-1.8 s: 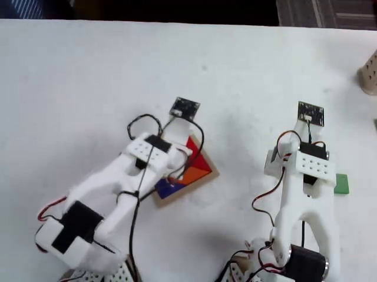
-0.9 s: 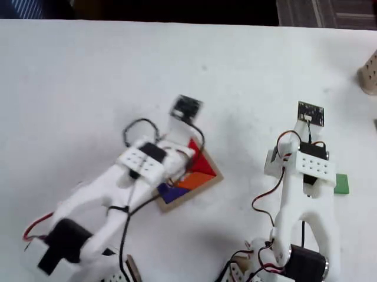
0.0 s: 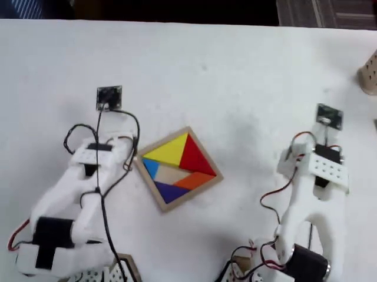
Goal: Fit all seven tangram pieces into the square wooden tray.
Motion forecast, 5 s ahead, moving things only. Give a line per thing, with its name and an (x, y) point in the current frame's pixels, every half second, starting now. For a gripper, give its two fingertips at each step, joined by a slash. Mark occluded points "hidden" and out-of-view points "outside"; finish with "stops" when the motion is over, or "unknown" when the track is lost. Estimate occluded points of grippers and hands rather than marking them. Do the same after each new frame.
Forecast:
small brown triangle: hidden (296, 175) hidden hidden (296, 175) (292, 171) hidden hidden hidden (192, 159) (192, 159)
left gripper: (114, 148)/(120, 149) (115, 147)/(121, 147) (115, 147)/(121, 147) (115, 147)/(121, 147) (115, 147)/(121, 147) (104, 142)/(110, 142) (102, 141)/(107, 141) (101, 141)/(107, 141) (101, 141)/(107, 141) (101, 141)/(107, 141) (128, 144)/(133, 145)
right gripper: (282, 170)/(310, 175) (313, 179)/(337, 188) (276, 168)/(303, 175) (283, 169)/(304, 175) (291, 172)/(302, 177) (286, 165)/(297, 169) (256, 163)/(268, 165) (221, 162)/(233, 161) (185, 161)/(197, 157) (220, 166)/(240, 163) (262, 194)/(285, 194)

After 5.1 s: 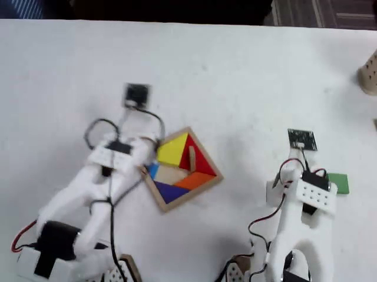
left gripper: (134, 145)/(140, 146) (173, 158)/(178, 160) (182, 153)/(186, 156) (193, 157)/(197, 161) (193, 162)/(197, 166) (185, 170)/(189, 174) (178, 170)/(183, 174) (172, 168)/(177, 171) (180, 167)/(184, 170) (192, 166)/(196, 169) (183, 152)/(187, 155)

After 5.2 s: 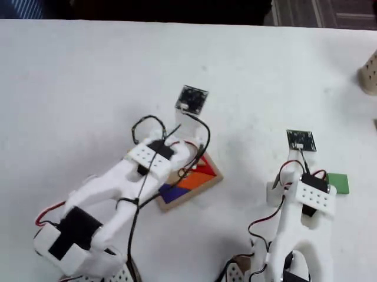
square wooden tray: (177, 168) (177, 168) (177, 168) (177, 168) (177, 168) (177, 168) (177, 168) (177, 168) (177, 168) (182, 172) (184, 173)
orange parallelogram: (194, 180) (194, 180) (194, 180) (194, 180) (194, 180) (194, 180) (194, 180) (194, 180) (194, 180) (201, 182) (203, 183)
purple triangle: (170, 192) (170, 192) (170, 192) (170, 192) (170, 192) (170, 192) (170, 192) (170, 192) (170, 192) (178, 197) (180, 198)
left gripper: (177, 145)/(182, 147) (178, 150)/(183, 152) (179, 155)/(183, 157) (179, 159)/(184, 162) (179, 162)/(184, 165) (177, 163)/(181, 166) (170, 159)/(175, 161) (161, 167)/(166, 169) (160, 170)/(165, 172) (170, 176)/(174, 180) (173, 176)/(178, 179)

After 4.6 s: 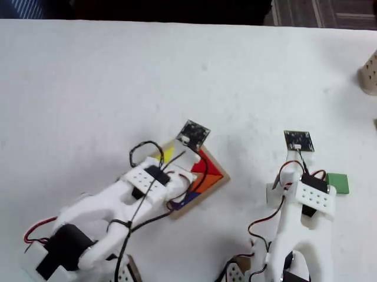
square wooden tray: (184, 173) (184, 173) (184, 173) (179, 172) (176, 170) stops
green square: (337, 183) (337, 183) (337, 183) (337, 183) (337, 183) (337, 183) (337, 183) (337, 183) (337, 183) hidden (301, 168)
orange parallelogram: (203, 183) (203, 183) (203, 183) (197, 183) (193, 183) stops
purple triangle: (180, 198) (180, 198) (180, 198) (173, 196) (169, 194) stops
left gripper: (172, 178)/(177, 182) (173, 175)/(178, 179) (174, 172)/(178, 175) (163, 167)/(168, 169) (154, 160)/(159, 163) (130, 149)/(141, 150) (110, 140)/(130, 140) (112, 141)/(140, 137) (113, 141)/(148, 134) (113, 141)/(148, 134) (108, 140)/(144, 132)
right gripper: (270, 203)/(293, 203) (270, 203)/(293, 203) (270, 203)/(293, 203) (270, 203)/(293, 203) (270, 203)/(293, 203) (276, 200)/(299, 201) (289, 192)/(312, 197) (307, 182)/(331, 191) (322, 174)/(345, 187) (326, 177)/(346, 189) (290, 164)/(311, 171)

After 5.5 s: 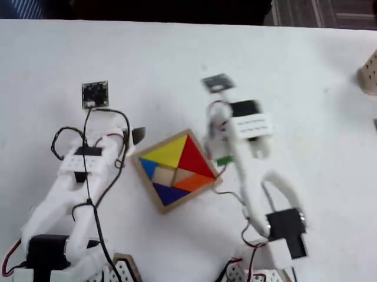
green square: (226, 155) (189, 154) (187, 153) (188, 154) (188, 155) (185, 160) (178, 170) (173, 176) (174, 176) hidden hidden
left gripper: (107, 140)/(143, 132) (107, 140)/(143, 132) (107, 137)/(143, 129) (132, 141)/(158, 137) (163, 146)/(178, 147) (179, 153)/(186, 157) (173, 163)/(179, 167) (166, 163)/(171, 167) (168, 164)/(174, 168) (178, 178)/(183, 182) (171, 177)/(176, 180)
right gripper: (214, 157)/(236, 152) (180, 160)/(199, 149) (191, 153)/(212, 144) (213, 159)/(235, 153) (236, 169)/(259, 166) (249, 175)/(273, 173) stops

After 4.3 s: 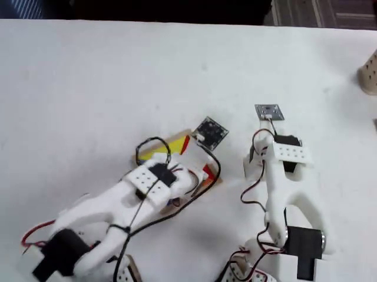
left gripper: (181, 179)/(186, 183) (173, 177)/(178, 181) (166, 176)/(171, 179) (157, 170)/(162, 173) (135, 166)/(141, 169) (138, 174)/(144, 176) (146, 170)/(152, 173) (153, 175)/(158, 178) (157, 173)/(163, 177) (160, 159)/(165, 163) (157, 165)/(162, 168)

